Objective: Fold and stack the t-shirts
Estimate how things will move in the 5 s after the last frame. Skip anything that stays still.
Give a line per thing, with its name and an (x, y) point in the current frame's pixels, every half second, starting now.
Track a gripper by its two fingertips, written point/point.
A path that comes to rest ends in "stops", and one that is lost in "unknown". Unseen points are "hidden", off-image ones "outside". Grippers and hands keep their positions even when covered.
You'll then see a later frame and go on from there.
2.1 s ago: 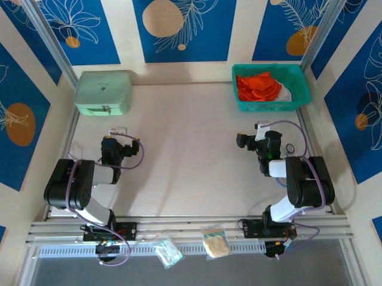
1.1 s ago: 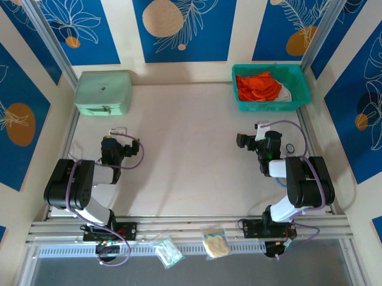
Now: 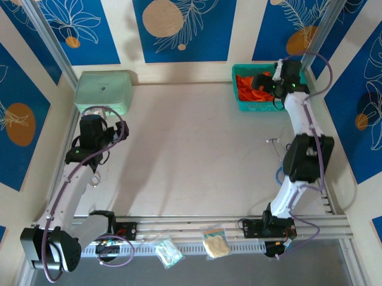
orange t-shirt: (258, 87) (258, 87) (257, 86) (246, 90) (228, 98) (208, 169) (207, 175) (207, 176) (207, 174) (203, 164) (199, 154)
robot's left gripper: (100, 132)/(122, 125) (103, 135)/(125, 129) (106, 135)/(127, 130) (105, 128)/(127, 123) (108, 128)/(129, 123) (115, 134)/(134, 130) (155, 154)/(174, 154) (191, 125)/(209, 129) (195, 142)/(199, 143) (162, 137)/(162, 137) (132, 147)/(133, 147)
robot's right gripper: (256, 84)/(276, 89) (250, 87)/(266, 91) (256, 90)/(257, 90) (265, 36)/(266, 36) (243, 39)/(244, 39) (212, 120)/(212, 120) (241, 153)/(241, 152) (241, 168)/(242, 168) (246, 163)/(246, 163) (256, 143)/(257, 143) (239, 112)/(239, 112)

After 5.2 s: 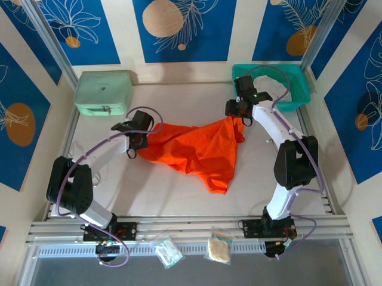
orange t-shirt: (197, 150) (196, 149) (196, 149) (196, 148) (195, 147) (195, 147) (195, 147) (195, 147) (192, 143) stops
robot's left gripper: (133, 143)/(133, 143) (147, 118)/(152, 118) (140, 130)/(158, 129) (123, 142)/(136, 140) (129, 135)/(142, 131) (137, 122)/(152, 117) (138, 123)/(150, 121) (144, 118)/(145, 118) (157, 116)/(170, 112) (139, 108)/(158, 104) (128, 127)/(149, 122)
robot's right gripper: (231, 111)/(244, 112) (212, 149)/(229, 148) (228, 122)/(247, 138) (233, 99)/(246, 122) (228, 91)/(242, 113) (216, 137)/(232, 145) (214, 147)/(229, 152) (217, 150)/(232, 155) (213, 156)/(229, 160) (200, 175)/(216, 175) (194, 179)/(199, 178)

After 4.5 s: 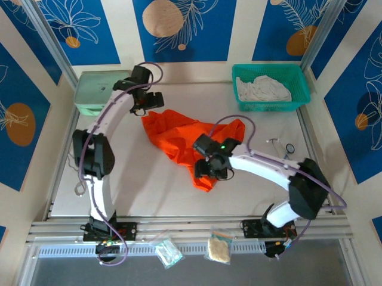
orange t-shirt: (193, 143) (195, 142) (196, 142) (196, 144) (197, 145) (196, 145) (194, 143) (189, 148) (189, 152) (191, 154) (193, 157)
robot's left gripper: (139, 108)/(158, 104) (128, 126)/(149, 122) (123, 129)/(144, 124) (135, 147)/(145, 144) (139, 155)/(148, 152) (142, 154)/(142, 154) (138, 131)/(139, 131) (127, 155)/(129, 155) (115, 169)/(133, 163) (139, 131)/(158, 126) (161, 126)/(176, 124)
robot's right gripper: (201, 174)/(216, 175) (193, 179)/(199, 178) (204, 162)/(205, 162) (219, 153)/(220, 153) (218, 154)/(218, 154) (218, 156)/(219, 156) (221, 157)/(221, 157) (220, 160)/(221, 160) (218, 172)/(218, 172) (216, 173)/(231, 174) (235, 135)/(247, 139)

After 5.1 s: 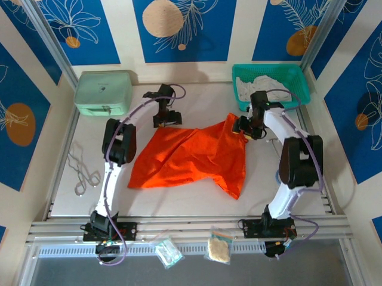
orange t-shirt: (193, 157) (194, 157) (192, 152) (189, 159) (187, 169) (187, 169) (187, 169) (189, 165) (191, 162) (194, 157) (195, 154)
robot's left gripper: (163, 126)/(178, 125) (171, 129)/(171, 129) (156, 112)/(157, 112) (135, 127)/(135, 127) (123, 158)/(137, 156) (127, 152)/(146, 148) (129, 154)/(148, 151) (130, 154)/(149, 151) (129, 154)/(148, 151) (121, 153)/(141, 150) (128, 154)/(143, 152)
robot's right gripper: (236, 132)/(247, 136) (232, 129)/(235, 131) (238, 119)/(238, 120) (242, 146)/(242, 147) (236, 170)/(245, 174) (227, 151)/(236, 153) (217, 159)/(225, 159) (220, 150)/(221, 150) (220, 130)/(220, 130) (208, 95)/(212, 96) (205, 124)/(210, 124)

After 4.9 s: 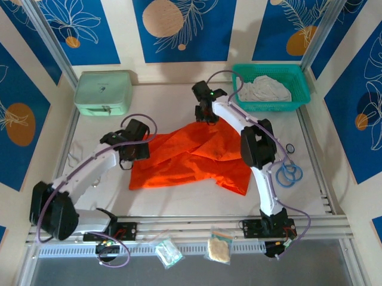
orange t-shirt: (195, 154) (195, 154) (195, 154) (195, 154) (195, 153) (188, 149) (183, 144) (182, 144) (182, 144) (182, 147) (188, 150)
robot's left gripper: (125, 154)/(142, 152) (134, 153)/(144, 151) (138, 153)/(148, 150) (141, 154)/(147, 152) (142, 143)/(143, 143) (137, 101)/(137, 101) (137, 94)/(137, 93) (139, 92)/(139, 92) (140, 99)/(140, 99) stops
robot's right gripper: (203, 119)/(210, 119) (222, 141)/(224, 141) (228, 148)/(230, 149) (230, 151)/(231, 151) (234, 156)/(234, 156) (234, 171)/(235, 171) (239, 182)/(239, 182) (243, 187)/(243, 187) (235, 173)/(235, 173) (208, 168)/(209, 168) (218, 185)/(218, 185)

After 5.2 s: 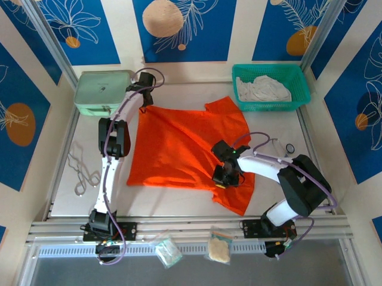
orange t-shirt: (192, 151) (193, 152) (192, 153) (185, 153) (183, 151) (193, 153) (196, 155) (196, 154) (194, 148) (191, 143) (190, 142)
robot's left gripper: (139, 103)/(139, 103) (136, 88)/(154, 85) (158, 155)/(164, 155) (140, 168)/(148, 168) (140, 158)/(150, 157) (150, 164)/(160, 162) (143, 163)/(156, 162) (145, 179)/(158, 179) (140, 172)/(152, 171) (136, 156)/(151, 154) (136, 140)/(154, 137)
robot's right gripper: (221, 185)/(222, 185) (223, 160)/(224, 160) (227, 133)/(228, 133) (211, 127)/(212, 127) (216, 125)/(216, 125) (223, 130)/(223, 131) (234, 148)/(236, 149) (242, 179)/(242, 179) (237, 162)/(238, 162) (236, 153)/(238, 153) (216, 123)/(227, 124)

